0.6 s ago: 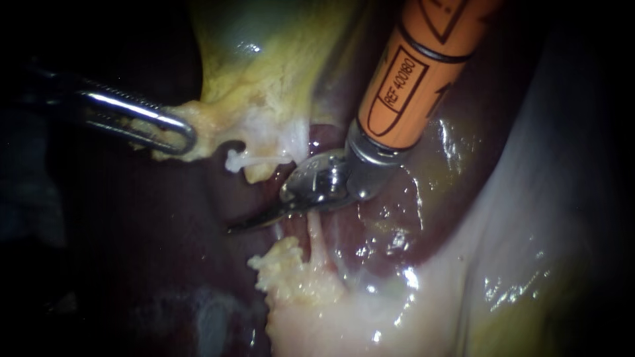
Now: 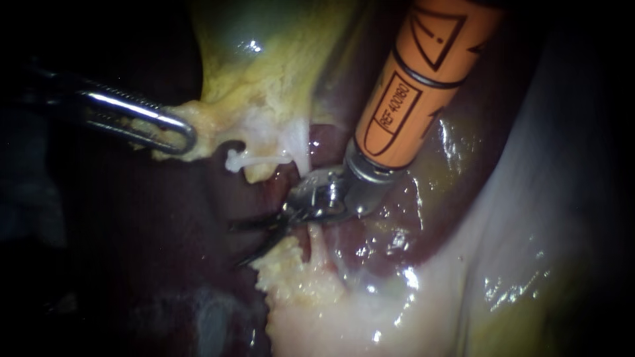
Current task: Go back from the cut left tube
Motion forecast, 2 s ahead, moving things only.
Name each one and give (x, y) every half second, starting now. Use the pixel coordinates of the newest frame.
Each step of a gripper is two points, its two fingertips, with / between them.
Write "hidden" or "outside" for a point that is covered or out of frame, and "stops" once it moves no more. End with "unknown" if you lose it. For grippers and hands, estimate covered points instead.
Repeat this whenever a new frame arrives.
left gripper: (195, 139)/(187, 149) (195, 139)/(186, 149) (193, 138)/(185, 148) (193, 136)/(184, 146) (211, 133)/(202, 143)
right gripper: (228, 227)/(236, 267) (233, 227)/(244, 267) (308, 211)/(310, 265) (365, 189)/(372, 248) (382, 182)/(390, 246)

